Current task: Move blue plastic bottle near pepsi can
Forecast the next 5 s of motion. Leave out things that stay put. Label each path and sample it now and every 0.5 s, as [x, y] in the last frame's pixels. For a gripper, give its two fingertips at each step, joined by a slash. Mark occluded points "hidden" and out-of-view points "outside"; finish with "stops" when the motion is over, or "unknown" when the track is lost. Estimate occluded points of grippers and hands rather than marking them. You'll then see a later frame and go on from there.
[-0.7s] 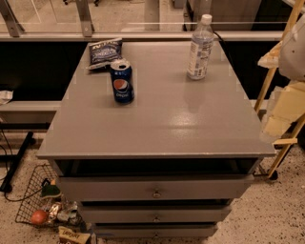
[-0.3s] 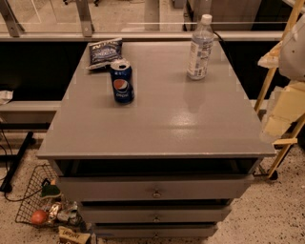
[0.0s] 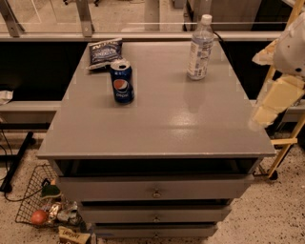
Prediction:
clear plastic water bottle: [201, 49] [201, 49] [201, 49] [201, 49] [201, 49] [201, 49] [197, 49] [193, 48] [195, 40] [197, 31] [190, 32]
robot gripper with yellow fingers: [254, 126]/[254, 59] [224, 88]/[242, 41] [204, 60]/[237, 30] [195, 48]/[228, 25] [188, 41]/[220, 23] [183, 38]/[212, 23] [183, 36]/[203, 25] [184, 35]/[195, 27] [187, 27]/[197, 19] [190, 19]/[200, 11] [184, 20]/[193, 12]

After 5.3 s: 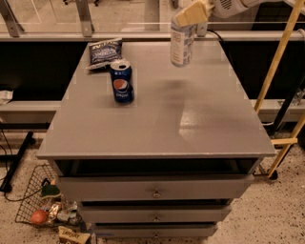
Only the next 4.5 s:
clear plastic water bottle: [183, 33] [165, 40] [157, 49] [150, 57] [143, 63] [141, 68] [144, 70] [145, 72] stops
robot gripper with yellow fingers: [177, 21]/[186, 12] [160, 30]/[167, 20] [151, 40]/[157, 30] [144, 49]/[150, 38] [137, 53]/[143, 43] [136, 57]/[141, 47] [139, 59]/[145, 49] [139, 61]/[145, 51] [137, 61]/[145, 51] [137, 64]/[151, 47]

